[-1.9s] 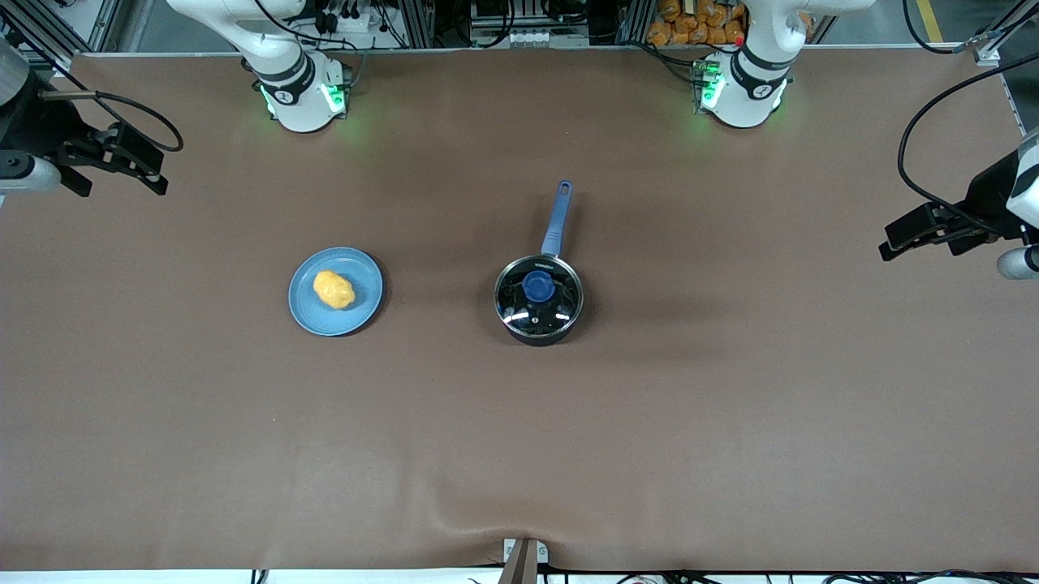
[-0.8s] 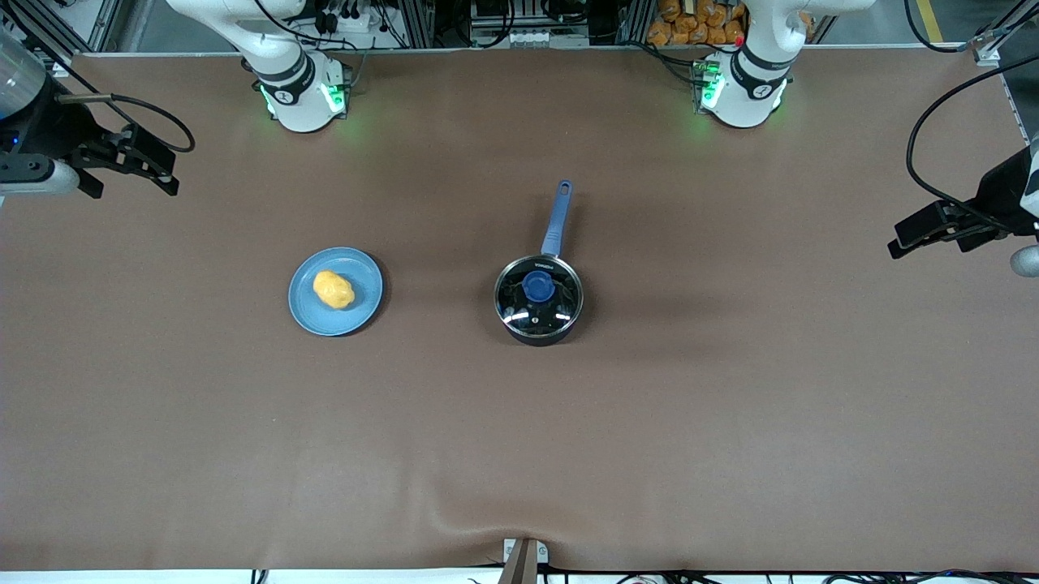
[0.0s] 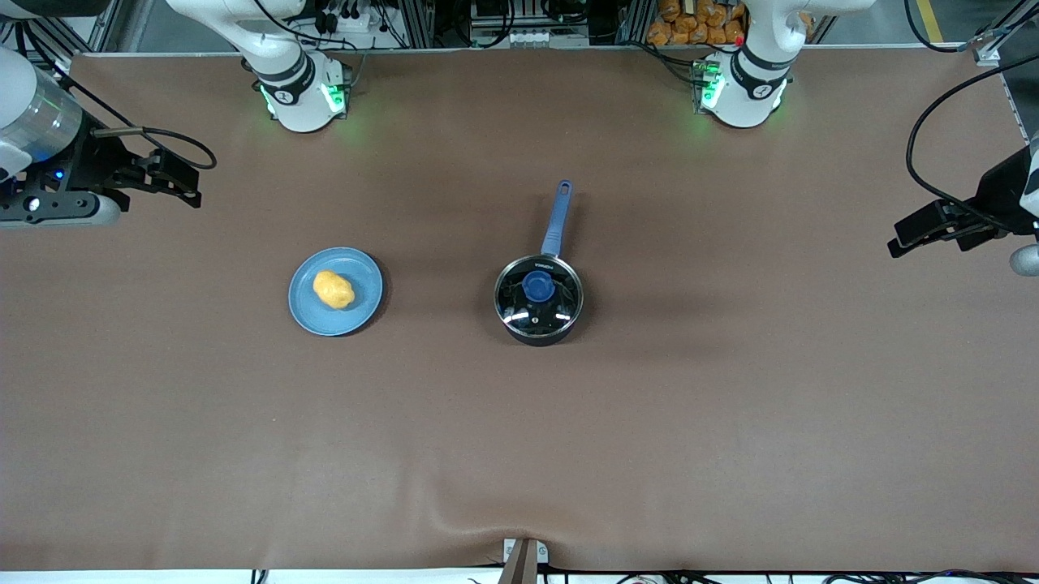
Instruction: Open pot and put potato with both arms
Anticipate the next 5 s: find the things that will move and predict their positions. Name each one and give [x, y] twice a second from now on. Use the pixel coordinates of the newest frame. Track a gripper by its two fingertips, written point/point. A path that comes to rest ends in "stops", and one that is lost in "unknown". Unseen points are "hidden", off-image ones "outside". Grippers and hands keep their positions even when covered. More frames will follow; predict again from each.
glass lid with blue knob: [539, 295] [539, 295] [539, 295] [539, 295] [539, 295] [539, 295] [539, 295] [541, 296] [577, 306] [612, 317] [670, 322]
robot's left gripper: [894, 252]/[957, 245] [886, 252]/[948, 246] [709, 265]/[765, 256] [611, 300]/[661, 286] [549, 297]/[594, 280] [521, 292]/[564, 277] [510, 289]/[553, 275] [514, 291]/[556, 277] [526, 292]/[549, 284] [553, 292]/[573, 284] [660, 325]/[683, 315]

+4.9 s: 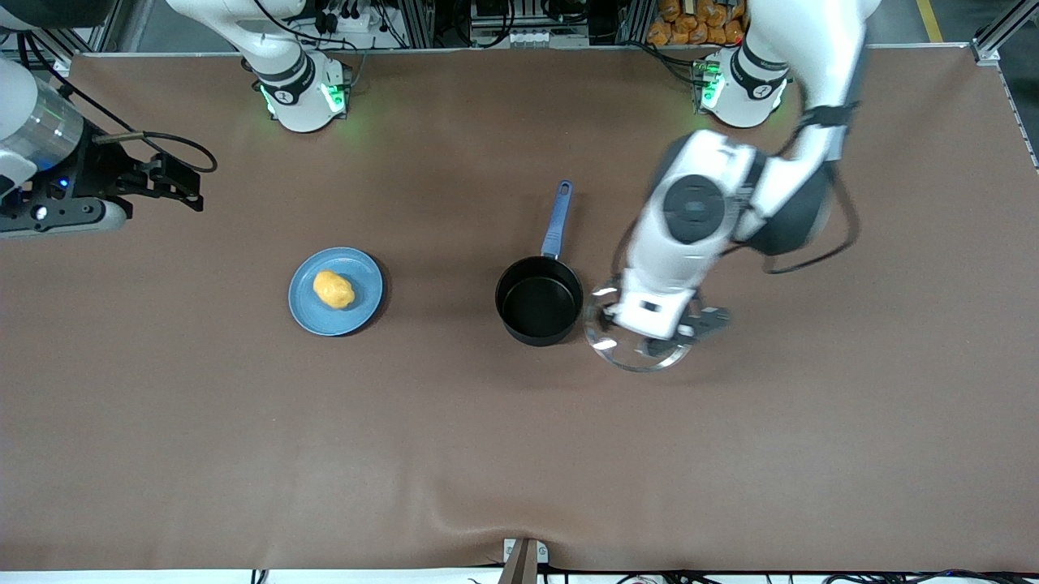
glass lid with blue knob: [640, 324] [769, 315] [825, 317] [799, 311] [775, 305] [765, 307] [755, 310] stops
yellow potato: [334, 289] [334, 289] [334, 289] [334, 289] [334, 289] [334, 289] [334, 289] [334, 289] [333, 292] [359, 292] [432, 285]
robot's left gripper: [625, 320]/[648, 310] [779, 312]/[804, 302] [817, 316]/[842, 307] [781, 309]/[802, 303] [760, 300]/[780, 297] [747, 305]/[772, 300] [744, 314]/[786, 308] [794, 307]/[845, 299] [833, 281]/[892, 272] [839, 266]/[900, 257] [850, 267]/[911, 257]
robot's right gripper: [135, 212]/[200, 205] [174, 246]/[234, 235] [280, 269]/[328, 244] [312, 284]/[351, 256] [305, 292]/[341, 263] [312, 295]/[346, 267] [311, 302]/[346, 275] [314, 305]/[348, 279] [323, 304]/[345, 286] [314, 308]/[341, 290] [418, 284]/[450, 274]

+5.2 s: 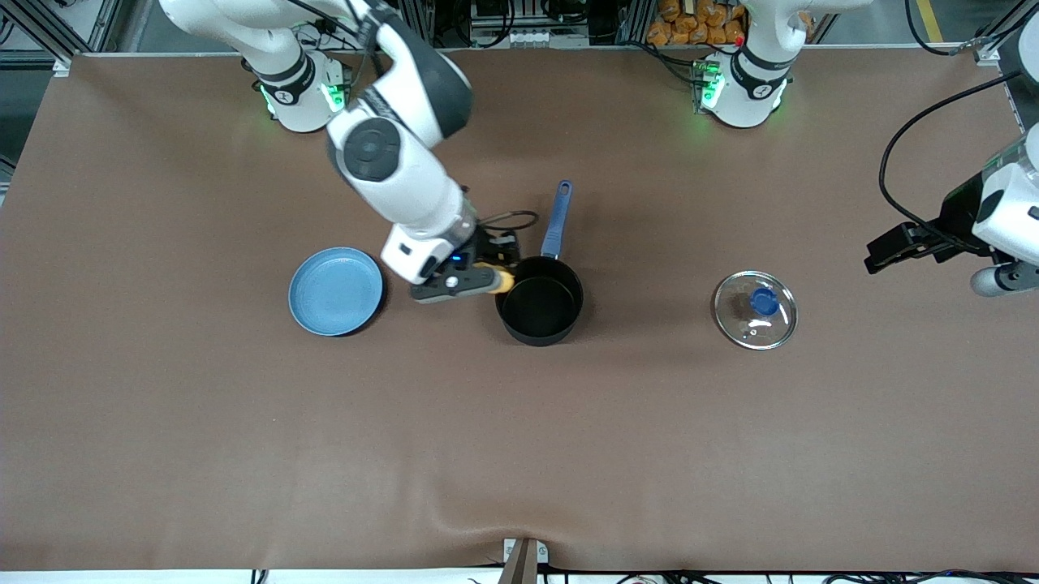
yellow potato: [494, 279] hidden [542, 289] stops
robot's right gripper: [476, 278]/[509, 271] [526, 290]/[557, 285] [528, 297]/[558, 294] [529, 295]/[557, 294] [533, 298]/[561, 297] [522, 302]/[564, 301] [519, 301]/[565, 303] [444, 311]/[499, 316] [278, 310]/[338, 313] [193, 263]/[259, 268] [126, 208]/[197, 211]

